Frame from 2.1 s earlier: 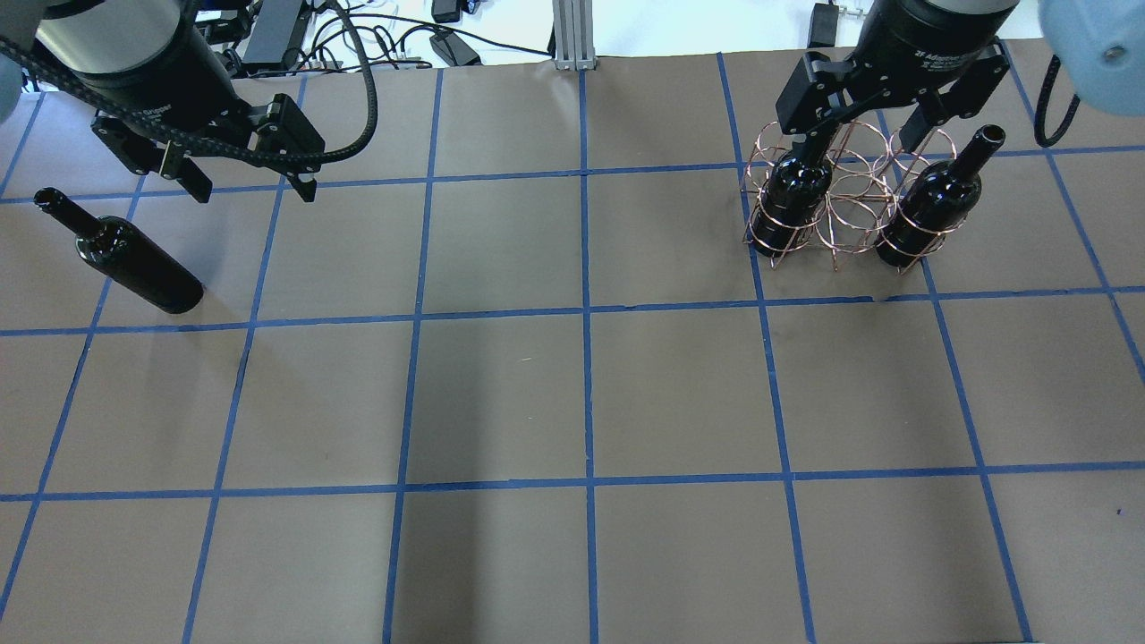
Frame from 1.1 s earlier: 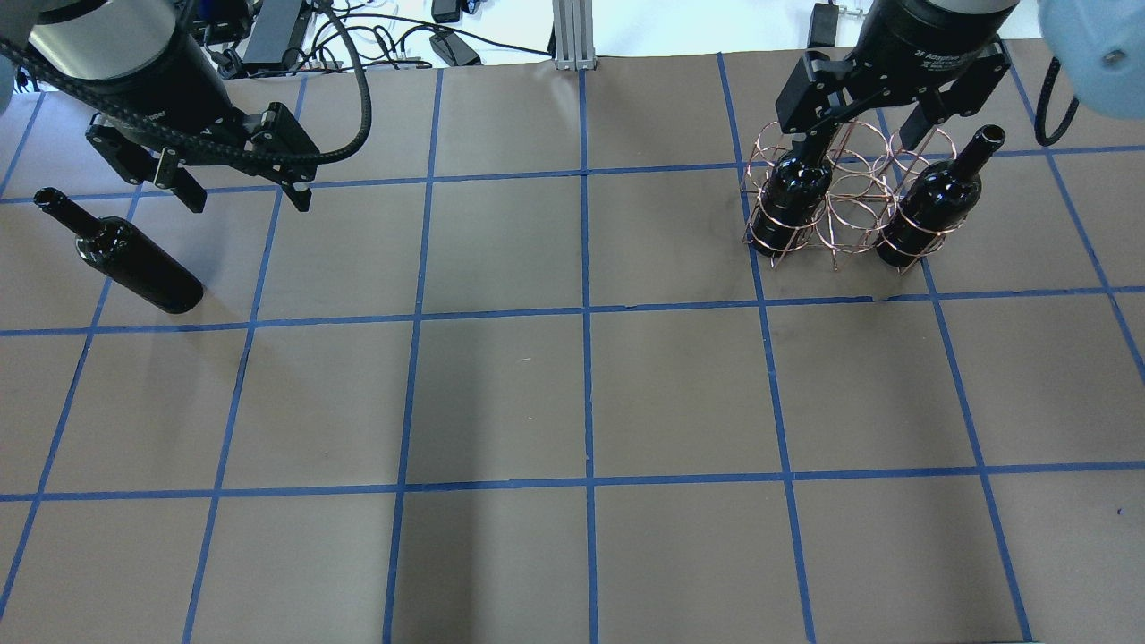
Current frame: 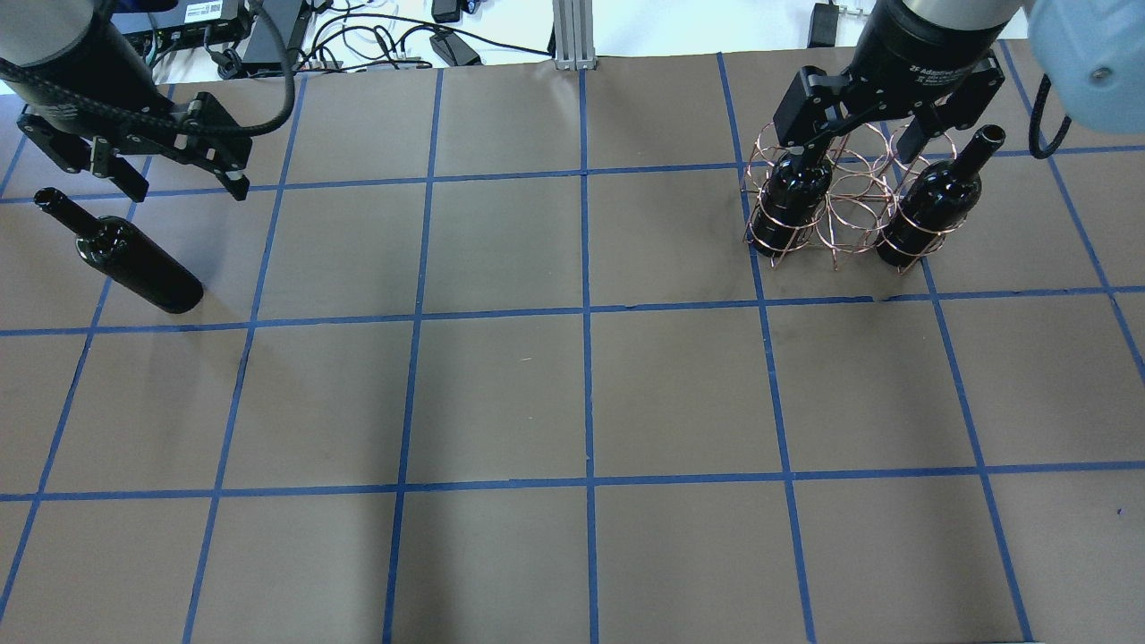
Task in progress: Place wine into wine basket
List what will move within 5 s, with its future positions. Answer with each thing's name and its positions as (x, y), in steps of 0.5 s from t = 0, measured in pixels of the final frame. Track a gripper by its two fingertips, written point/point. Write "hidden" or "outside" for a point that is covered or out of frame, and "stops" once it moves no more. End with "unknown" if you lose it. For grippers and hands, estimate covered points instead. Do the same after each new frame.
robot's left gripper: (144, 193)/(237, 191) (48, 170)/(139, 168) outside/(60, 162) outside/(70, 165) (13, 170)/(87, 173) (9, 181)/(82, 183) (29, 195)/(99, 197) (36, 200)/(101, 201) (42, 207)/(103, 208) (61, 220)/(98, 220) (60, 225)/(84, 226)
robot's right gripper: (801, 166)/(901, 157) (802, 168)/(902, 159) (801, 171)/(901, 162) (802, 182)/(902, 173) (803, 194)/(904, 185) stops

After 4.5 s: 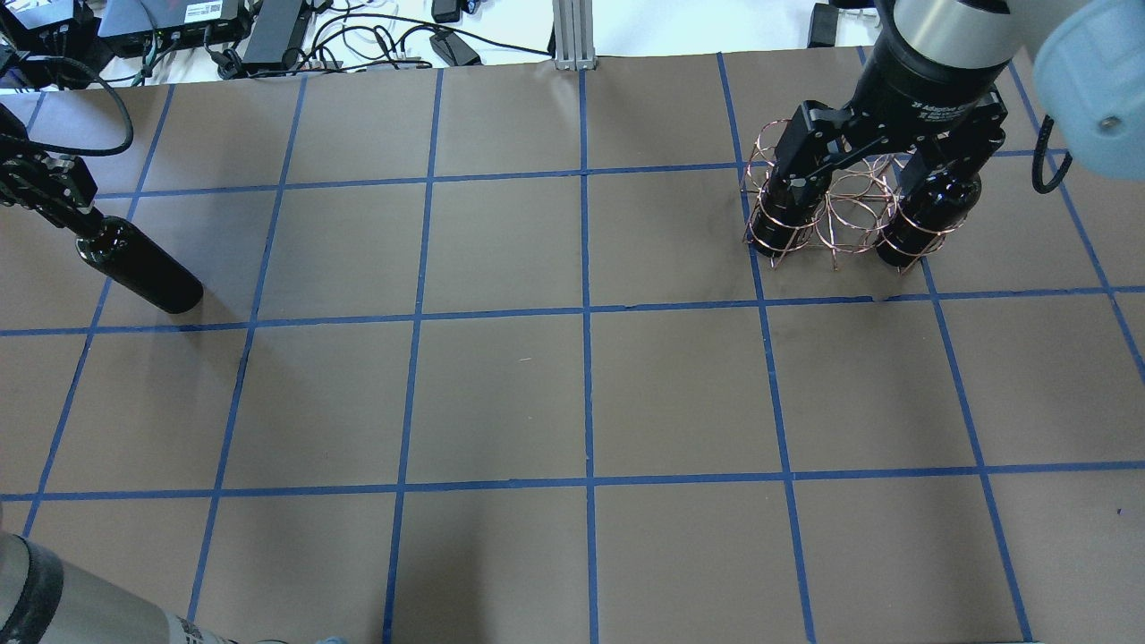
dark wine bottle: (131, 258) (145, 239) (158, 221) (184, 202) (263, 200) (359, 234) (417, 280) (449, 330) (481, 380) (488, 398) (490, 404)
robot's left gripper: (63, 220)/(97, 220) (59, 225)/(83, 226) (54, 203)/(79, 203) (123, 164)/(150, 162) (213, 159)/(241, 156) (317, 188)/(346, 184) (404, 258)/(433, 255) (445, 315)/(474, 313) (455, 349)/(483, 348) (457, 361)/(485, 360) (456, 366)/(485, 365)

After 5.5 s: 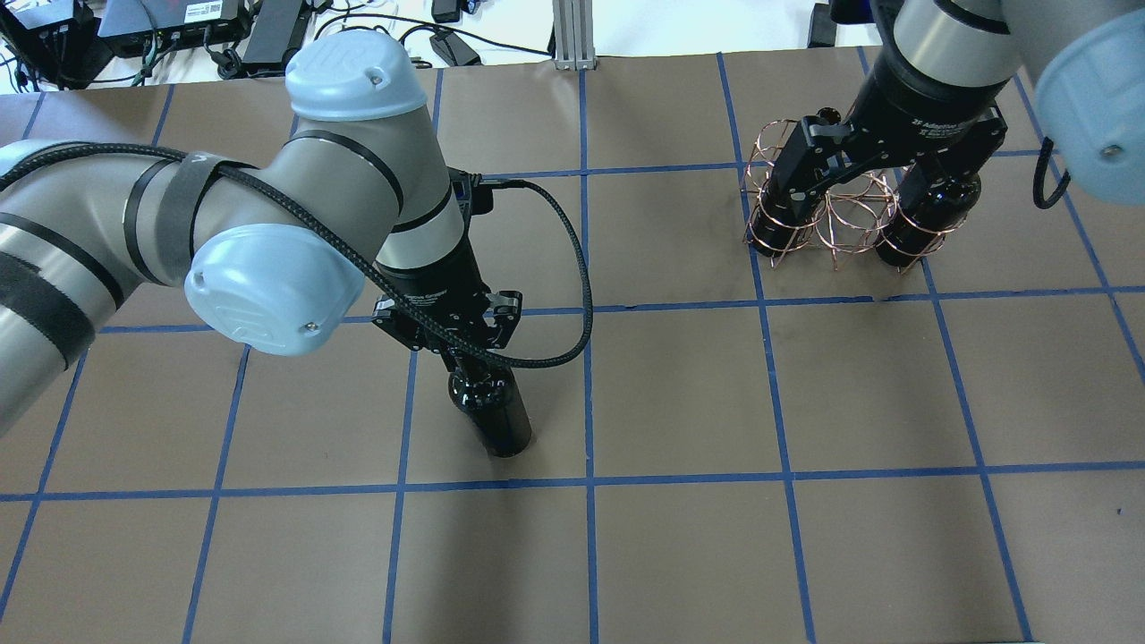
robot's left gripper: (457, 364)/(485, 364) (438, 359)/(501, 357) (406, 327)/(494, 323) (330, 233)/(423, 222) (218, 199)/(307, 187) (181, 198)/(268, 183) (137, 196)/(230, 183) (105, 197)/(202, 186) (101, 203)/(198, 193) stops
robot's right gripper: (802, 211)/(902, 202) (802, 211)/(902, 201) (802, 211)/(903, 202) (798, 211)/(898, 203) (737, 217)/(837, 214) (598, 239)/(695, 240) (480, 295)/(570, 294) (455, 339)/(541, 336) (448, 381)/(532, 376) (447, 387)/(525, 383) (471, 388)/(500, 387)

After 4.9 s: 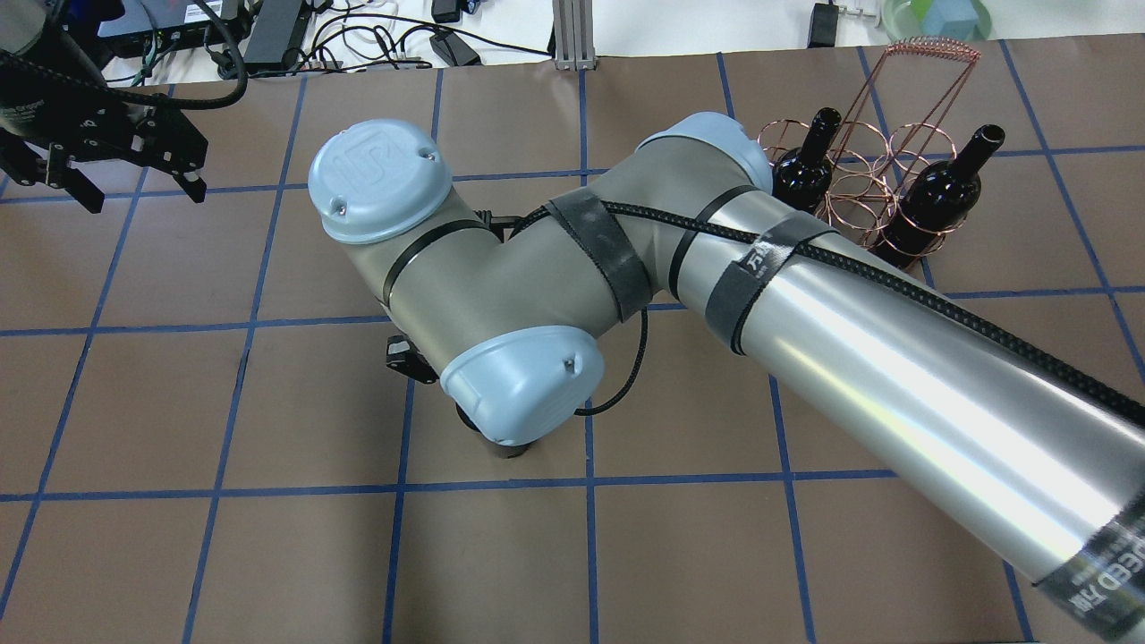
dark wine bottle: (492, 408) (501, 385) (564, 328) (669, 273) (775, 217) (880, 162) (896, 131) (906, 130) (897, 137) (887, 151) (879, 170)
robot's right gripper: (472, 388)/(501, 387) (473, 368)/(503, 367) (548, 297)/(579, 298) (723, 221)/(756, 222) (859, 163)/(893, 161) (908, 113)/(941, 106) (915, 65)/(948, 58) (934, 71)/(966, 65) (922, 78)/(953, 73) (909, 98)/(938, 92) (898, 116)/(926, 110)

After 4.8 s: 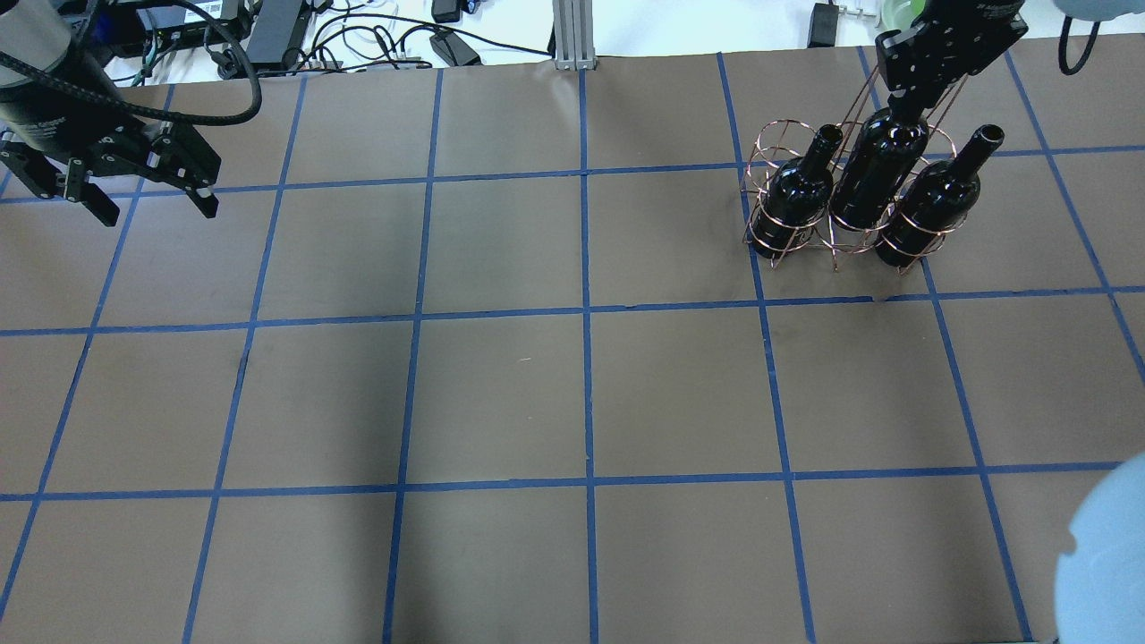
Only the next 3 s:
dark wine bottle: (882, 161) (874, 185) (871, 193) (869, 200) stops
robot's left gripper: (119, 219)/(211, 211) (126, 215)/(219, 206) (150, 206)/(246, 193) (169, 204)/(268, 194) (170, 207)/(268, 197) (174, 209)/(271, 200) (177, 214)/(273, 204)
robot's right gripper: (903, 107)/(931, 101) (895, 133)/(922, 127) (892, 137)/(943, 127) (885, 125)/(974, 106) (848, 204)/(955, 191) (797, 202)/(907, 198) (777, 149)/(890, 146)

